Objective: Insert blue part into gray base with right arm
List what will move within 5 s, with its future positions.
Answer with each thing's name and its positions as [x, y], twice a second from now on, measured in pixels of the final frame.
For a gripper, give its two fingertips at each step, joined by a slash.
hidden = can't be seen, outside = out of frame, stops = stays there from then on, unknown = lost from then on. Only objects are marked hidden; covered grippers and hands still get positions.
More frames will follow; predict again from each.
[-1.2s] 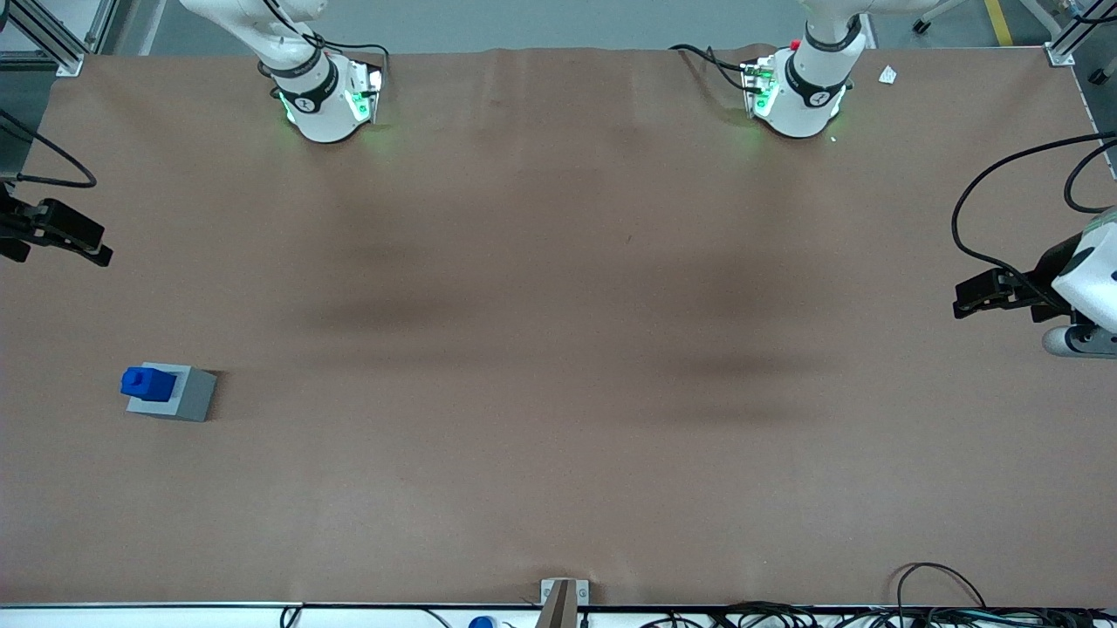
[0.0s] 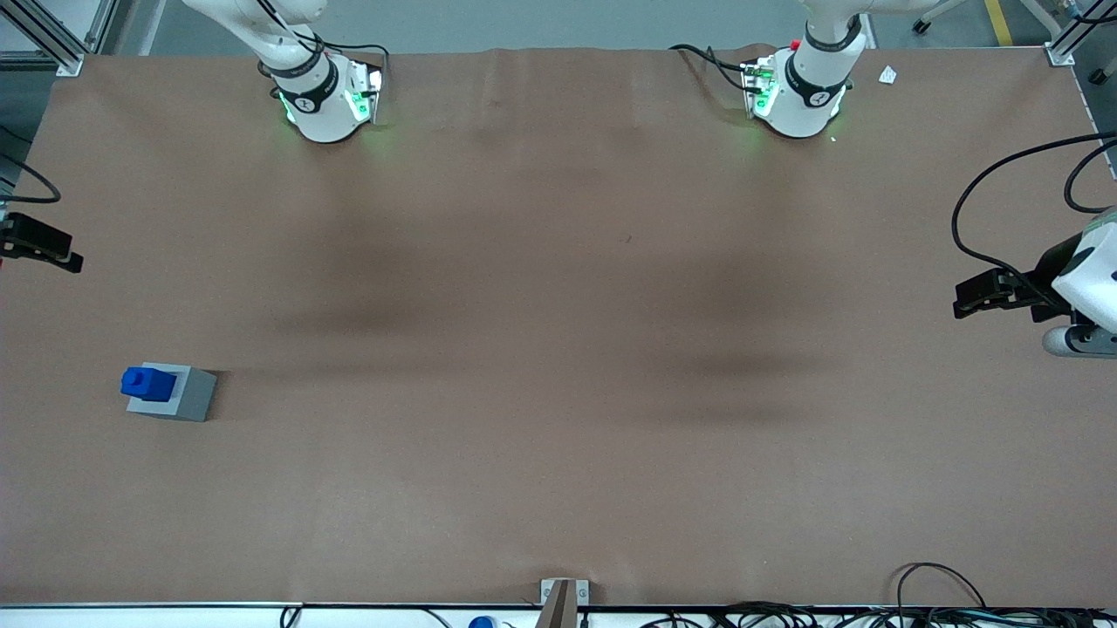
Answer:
blue part: [148, 384] [148, 384] [148, 384] [148, 384] [148, 385] [148, 385] [143, 390] [134, 397] [143, 401] [192, 401] [242, 401]
gripper: [8, 269]/[82, 266] [35, 310]/[102, 308] [65, 348]/[124, 349] [97, 376]/[151, 377] [104, 381]/[155, 384] [117, 381]/[166, 384] [133, 381]/[164, 383] [135, 382]/[161, 384] [111, 400]/[139, 401] [228, 396]/[255, 395] [267, 394]/[292, 397]

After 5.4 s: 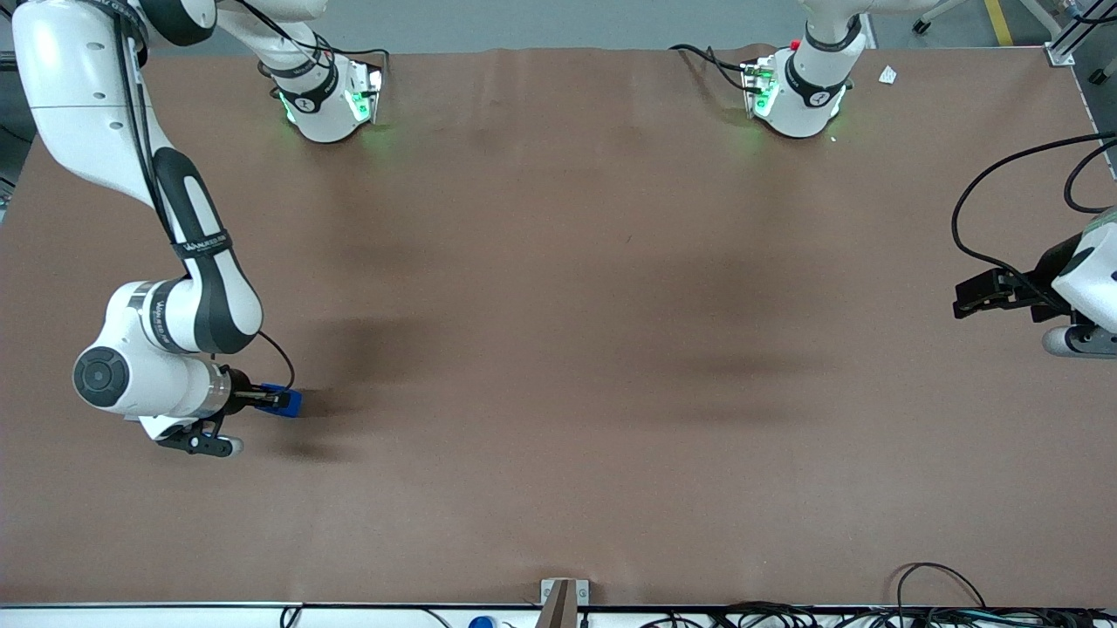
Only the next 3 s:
gripper: [263, 396]/[287, 400] [267, 395]/[290, 398] [263, 393]/[297, 398] [239, 398]/[284, 405] [151, 379]/[206, 387] [60, 305]/[127, 313] [28, 291]/[95, 301]

